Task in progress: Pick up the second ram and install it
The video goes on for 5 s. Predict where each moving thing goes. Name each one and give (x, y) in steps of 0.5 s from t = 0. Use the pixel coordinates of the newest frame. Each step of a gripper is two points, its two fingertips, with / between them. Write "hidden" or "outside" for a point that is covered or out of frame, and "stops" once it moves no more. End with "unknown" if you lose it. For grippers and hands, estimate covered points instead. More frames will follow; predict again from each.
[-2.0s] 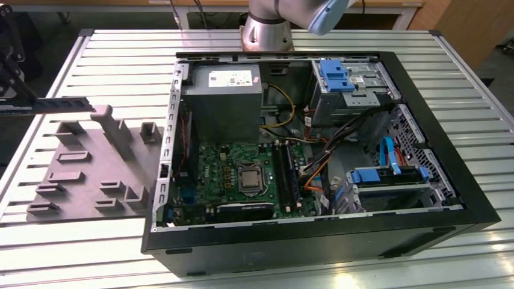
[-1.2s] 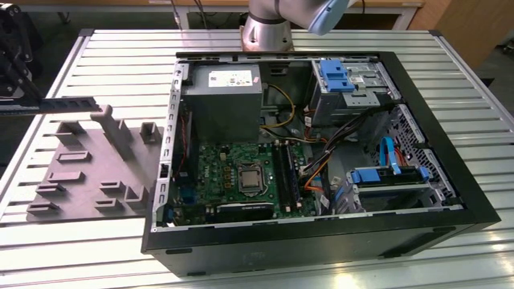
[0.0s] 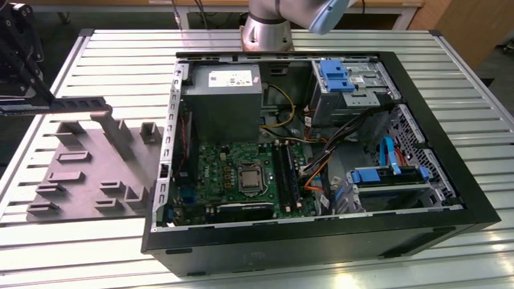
blue RAM stick: (48, 106) (52, 105) (56, 105) (61, 105) (66, 105) (71, 105) (76, 104) (81, 104) (87, 104) (92, 104) (99, 104)
gripper: (43, 107)/(42, 108) (47, 107)/(47, 108) (51, 107)/(51, 108) (55, 106)/(55, 108) (60, 106)/(59, 107) (64, 106)/(64, 107) (69, 106)/(69, 107) (75, 106)/(75, 107) (80, 106)/(80, 107) (85, 105)/(85, 106) (92, 105)/(91, 106)

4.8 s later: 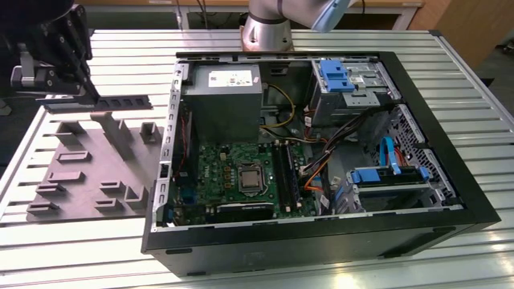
blue RAM stick: (96, 104) (104, 104) (110, 103) (116, 103) (124, 103) (132, 102) (139, 102) (147, 102) (156, 102) (164, 101) (173, 101)
gripper: (89, 105)/(89, 106) (96, 105)/(96, 106) (103, 105)/(103, 106) (110, 105)/(109, 106) (117, 104)/(117, 105) (125, 104)/(124, 105) (132, 104)/(132, 105) (141, 103)/(141, 105) (150, 103)/(150, 104) (159, 103)/(159, 104) (167, 102)/(167, 104)

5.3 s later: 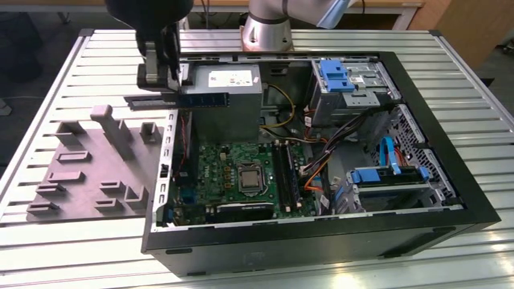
blue RAM stick: (177, 101) (188, 101) (197, 100) (206, 100) (214, 100) (224, 100) (232, 100) (238, 102) (243, 104) (248, 106) (253, 109)
gripper: (172, 102)/(172, 103) (182, 102)/(182, 103) (192, 102)/(192, 103) (201, 101)/(201, 102) (210, 101)/(210, 102) (219, 101)/(219, 102) (229, 101)/(229, 102) (237, 102)/(237, 103) (243, 104)/(243, 105) (246, 107)/(246, 108) (251, 109)/(251, 110)

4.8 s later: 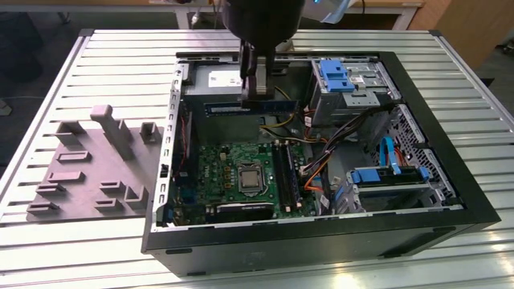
blue RAM stick: (251, 108) (256, 111) (259, 113) (262, 116) (263, 118) (263, 120) (263, 122) (264, 125) (264, 126) stops
gripper: (249, 108)/(249, 109) (254, 111)/(254, 112) (257, 113)/(257, 114) (259, 116)/(259, 117) (260, 118)/(260, 119) (260, 120)/(260, 121) (260, 123)/(260, 124) (261, 125)/(261, 126) (262, 127)/(262, 128) (262, 129)/(262, 130) (263, 131)/(263, 132)

